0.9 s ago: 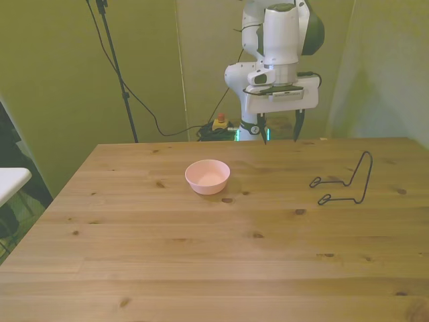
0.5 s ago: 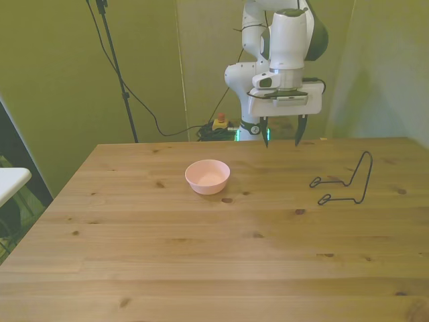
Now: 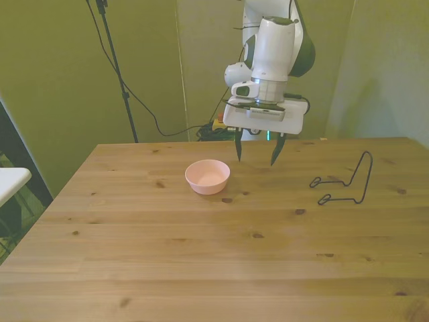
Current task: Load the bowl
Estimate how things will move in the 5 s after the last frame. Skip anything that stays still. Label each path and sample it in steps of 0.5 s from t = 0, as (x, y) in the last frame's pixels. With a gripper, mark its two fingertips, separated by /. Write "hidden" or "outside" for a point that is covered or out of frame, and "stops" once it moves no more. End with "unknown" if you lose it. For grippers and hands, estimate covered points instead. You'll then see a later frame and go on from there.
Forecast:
pink bowl: (208, 177) (208, 177) (208, 177) (208, 177) (208, 177) (216, 178) (248, 173) (300, 158) (329, 161) (345, 162) (349, 165)
gripper: (244, 157)/(272, 161) (226, 159)/(253, 165) (219, 173)/(246, 179) (215, 176)/(241, 182) (221, 178)/(237, 182) (229, 181)/(235, 182) (275, 165)/(275, 165) (320, 148)/(320, 148) (346, 145)/(346, 145) (360, 146)/(360, 146) (360, 147)/(360, 147)

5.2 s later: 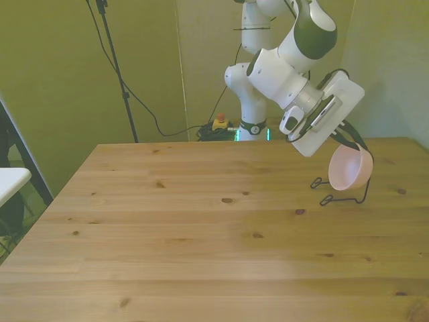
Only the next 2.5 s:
pink bowl: (351, 167) (352, 171) (351, 174) (349, 174) stops
gripper: (361, 148)/(361, 148) (362, 152)/(362, 152) (362, 156)/(362, 156) (361, 155)/(361, 155) (357, 156)/(357, 156) (356, 154)/(361, 150)

